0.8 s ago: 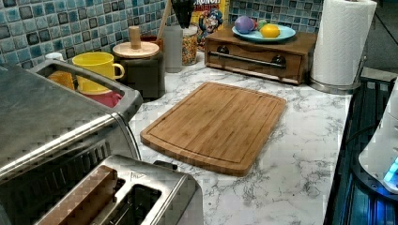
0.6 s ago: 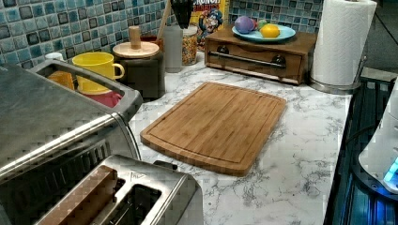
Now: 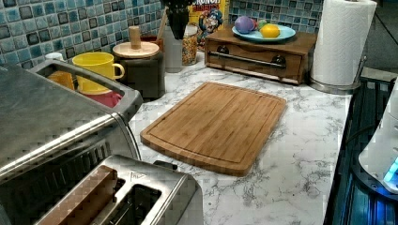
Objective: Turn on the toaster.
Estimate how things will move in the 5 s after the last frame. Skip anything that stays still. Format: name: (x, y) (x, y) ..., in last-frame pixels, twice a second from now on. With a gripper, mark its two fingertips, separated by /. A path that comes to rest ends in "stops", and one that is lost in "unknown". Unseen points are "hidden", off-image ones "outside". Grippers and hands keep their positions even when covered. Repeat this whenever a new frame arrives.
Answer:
brown toast slice: (80, 201) (80, 201) (80, 201) (80, 201) (80, 201) (80, 201) (80, 201) (80, 201) (80, 201) (82, 204) (85, 208)
black robot gripper: (177, 39)/(181, 39) (179, 64)/(184, 62) (173, 74)/(178, 73) (169, 83)/(174, 82) (171, 96)/(177, 94) (162, 102)/(168, 101) (157, 116)/(163, 114) (155, 133)/(162, 131) (154, 149)/(160, 147) (160, 170)/(167, 169) (160, 178)/(167, 177)

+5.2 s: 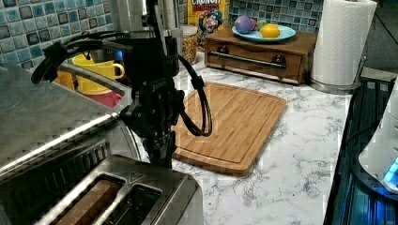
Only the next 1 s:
brown toast slice: (86, 209) (88, 215) (89, 218)
black robot gripper: (160, 182)/(166, 181) (159, 195)/(165, 194) (160, 201)/(166, 200)

